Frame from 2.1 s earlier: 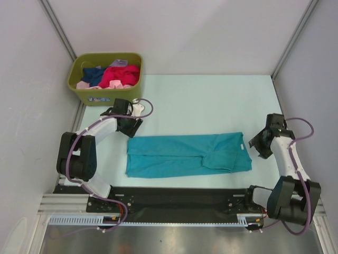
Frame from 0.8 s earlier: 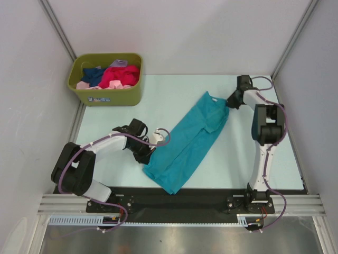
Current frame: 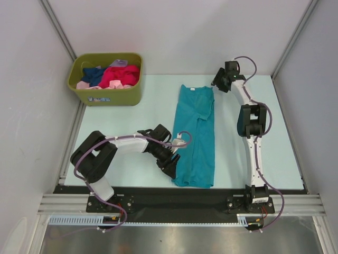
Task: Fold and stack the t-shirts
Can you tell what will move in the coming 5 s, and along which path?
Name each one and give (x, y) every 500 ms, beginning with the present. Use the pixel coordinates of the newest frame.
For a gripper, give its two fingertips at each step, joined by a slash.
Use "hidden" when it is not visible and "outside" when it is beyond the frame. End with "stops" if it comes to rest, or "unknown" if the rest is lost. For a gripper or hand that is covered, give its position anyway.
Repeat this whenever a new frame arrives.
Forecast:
teal t-shirt: (195, 137) (194, 137) (194, 137) (194, 137) (194, 137) (194, 132) (195, 122) (196, 116) stops
robot's left gripper: (171, 172)/(175, 177) (163, 163)/(166, 172) (165, 164)/(165, 176) (173, 175)/(164, 186) (175, 179)/(169, 185) (174, 181)/(174, 181) (184, 140)/(184, 140) (184, 118)/(184, 118) (177, 102)/(182, 112) (183, 112)/(186, 119) (179, 108)/(183, 114)
robot's right gripper: (212, 85)/(219, 89) (212, 99)/(212, 99) (215, 106)/(215, 106) (212, 143)/(218, 145) (210, 180)/(217, 182) (211, 180)/(211, 180) (216, 143)/(216, 143) (215, 121)/(215, 121) (222, 108)/(227, 112) (208, 122)/(208, 122) (211, 112)/(211, 112)

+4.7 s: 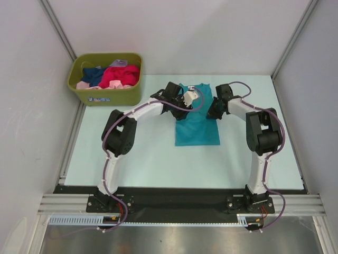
teal t-shirt: (197, 115) (197, 115) (197, 115) (197, 115) (199, 116) (200, 121) (198, 130) (198, 128) (199, 125) stops
robot's left gripper: (182, 112)/(186, 118) (178, 101)/(184, 108) (181, 135)/(181, 147) (178, 138)/(178, 149) (180, 141)/(180, 141) (176, 147)/(176, 147) (176, 131)/(176, 131) (178, 110)/(178, 110) (175, 102)/(181, 109) (171, 107)/(180, 113) (171, 110)/(180, 116)
robot's right gripper: (208, 117)/(208, 117) (217, 113)/(219, 114) (217, 142)/(223, 145) (214, 142)/(219, 145) (219, 142)/(219, 142) (222, 150)/(222, 150) (222, 134)/(222, 134) (219, 113)/(219, 113) (218, 106)/(224, 110) (215, 123)/(229, 132) (212, 125)/(219, 130)

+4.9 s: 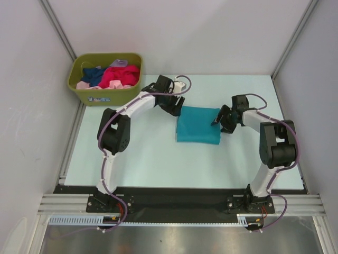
teal t-shirt: (199, 125) (199, 123) (210, 111) (239, 95) (255, 90) stops
robot's left gripper: (172, 110)/(180, 115) (168, 108)/(176, 113) (155, 100)/(164, 105) (150, 101)/(159, 106) (148, 100)/(157, 106) (146, 99)/(156, 105) (146, 99)/(155, 105) (141, 97)/(151, 103) (139, 97)/(149, 102) stops
robot's right gripper: (212, 124)/(220, 130) (214, 125)/(215, 126) (225, 107)/(226, 107) (255, 93)/(256, 93) (270, 91)/(270, 91) (270, 88)/(285, 91) (247, 64)/(247, 64) (243, 77)/(243, 77) (231, 77)/(231, 77) (235, 74)/(235, 74) (241, 87)/(241, 87)

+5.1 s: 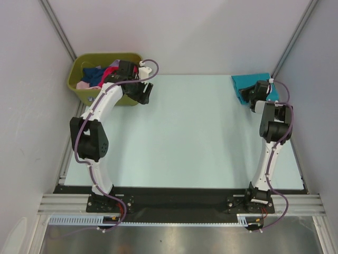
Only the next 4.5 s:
robot's left gripper: (138, 97)/(148, 102) (138, 96)/(148, 102) (137, 95)/(147, 101) (137, 96)/(147, 101) (137, 96)/(147, 101) (137, 96)/(147, 103) (130, 104)/(141, 111) (118, 137)/(130, 146) (118, 141)/(132, 152) (118, 139)/(132, 151)
robot's right gripper: (240, 90)/(240, 90) (230, 92)/(230, 92) (230, 88)/(238, 89) (242, 103)/(246, 102) (241, 97)/(241, 97) (233, 98)/(248, 95) (232, 96)/(250, 99) (226, 130)/(243, 134) (224, 135)/(241, 138) (225, 135)/(242, 138)

